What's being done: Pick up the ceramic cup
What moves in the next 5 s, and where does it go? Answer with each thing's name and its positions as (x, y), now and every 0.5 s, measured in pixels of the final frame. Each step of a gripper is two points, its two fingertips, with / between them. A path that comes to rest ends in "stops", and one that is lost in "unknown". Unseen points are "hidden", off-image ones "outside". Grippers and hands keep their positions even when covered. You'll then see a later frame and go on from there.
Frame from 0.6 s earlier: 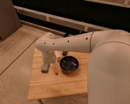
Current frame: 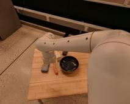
robot's right gripper: (44, 69)/(56, 67) (44, 69)/(56, 67) (44, 69)/(56, 67) (44, 69)/(56, 67) (44, 61)/(56, 60) (44, 57)/(56, 55) (44, 56)/(55, 55) (47, 49)/(58, 48) (44, 48)/(54, 47) (40, 48)/(50, 47) (41, 46)/(50, 46)

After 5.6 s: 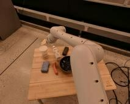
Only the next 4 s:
white ceramic cup: (44, 51) (44, 51) (44, 51) (44, 51) (44, 51) (44, 51) (44, 51) (42, 51) (39, 42)
robot's right gripper: (40, 46)/(49, 45) (38, 43)/(48, 43) (41, 45)/(50, 44) (39, 45)/(48, 41) (37, 49)/(46, 46) (39, 49)/(48, 46) (41, 50)/(50, 48) (41, 50)/(44, 50) (41, 42)/(41, 42)

